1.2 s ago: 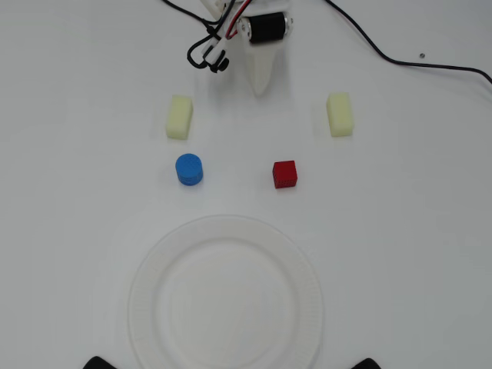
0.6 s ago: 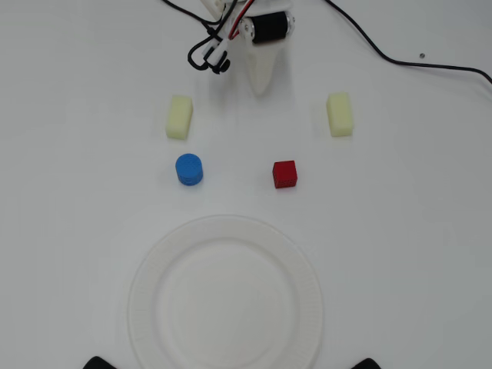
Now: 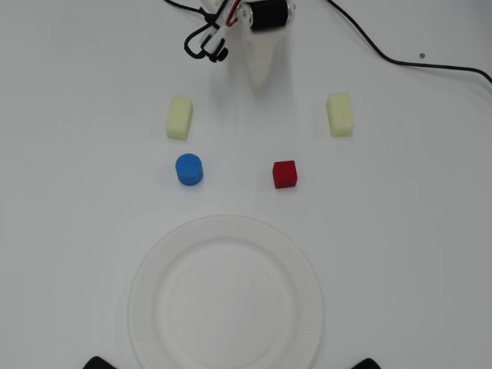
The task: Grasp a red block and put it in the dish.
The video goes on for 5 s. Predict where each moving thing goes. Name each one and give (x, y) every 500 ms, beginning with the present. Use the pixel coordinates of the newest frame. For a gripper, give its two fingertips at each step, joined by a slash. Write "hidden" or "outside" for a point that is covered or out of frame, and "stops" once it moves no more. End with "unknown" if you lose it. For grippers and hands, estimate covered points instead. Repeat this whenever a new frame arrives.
red block: (284, 175) (284, 175) (284, 175) (284, 175) (279, 166) (266, 142) (248, 161) (220, 249) (218, 254) (222, 287) (222, 302)
white robot gripper: (258, 89)/(256, 85) (281, 115)/(272, 101) (297, 176)/(284, 140) (292, 204)/(282, 160) (289, 188)/(280, 158) (281, 154)/(272, 140) (265, 173)/(254, 159) (233, 258)/(227, 246) (229, 271)/(226, 253) (233, 223)/(223, 177) (241, 146)/(224, 96)

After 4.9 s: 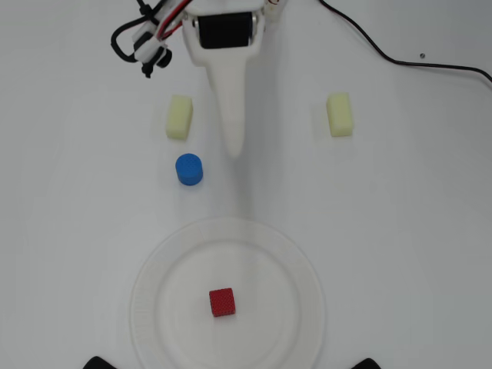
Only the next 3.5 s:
white robot gripper: (234, 156)/(221, 102) (267, 105)/(237, 72) (255, 120)/(247, 97) (256, 109)/(250, 94) (257, 98)/(254, 91) stops

